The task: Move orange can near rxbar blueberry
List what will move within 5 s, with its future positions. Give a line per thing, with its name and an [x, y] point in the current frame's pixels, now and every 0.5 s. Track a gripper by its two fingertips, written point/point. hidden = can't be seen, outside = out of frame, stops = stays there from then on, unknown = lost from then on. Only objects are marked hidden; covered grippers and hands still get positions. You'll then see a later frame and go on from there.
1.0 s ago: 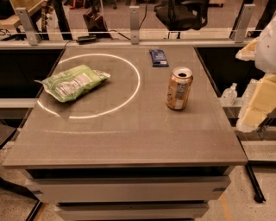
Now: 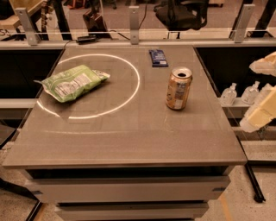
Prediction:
white robot gripper: [243, 127]/[251, 67] [238, 128]/[250, 75] [231, 130]/[245, 81] [224, 133]/[239, 85] [216, 135]/[232, 89] [203, 132]/[224, 88] [194, 125]/[218, 85] [187, 122]/[210, 84] [179, 117]/[201, 82] [172, 111]/[190, 81] [172, 106]/[187, 81]

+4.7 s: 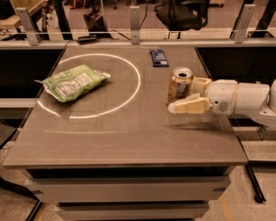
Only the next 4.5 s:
orange can: [179, 88] [181, 89] [183, 90] [186, 86] [187, 80] [187, 75] [187, 64] [185, 60] [182, 55] [182, 53]
white robot gripper: [170, 108]/[186, 80] [173, 105]/[187, 82] [176, 101]/[188, 84] [180, 94]/[191, 80] [181, 88]/[191, 75] [180, 83]/[190, 70] [180, 71]/[190, 60] [177, 65]/[187, 55] [174, 58]/[185, 50] [173, 56]/[184, 49]

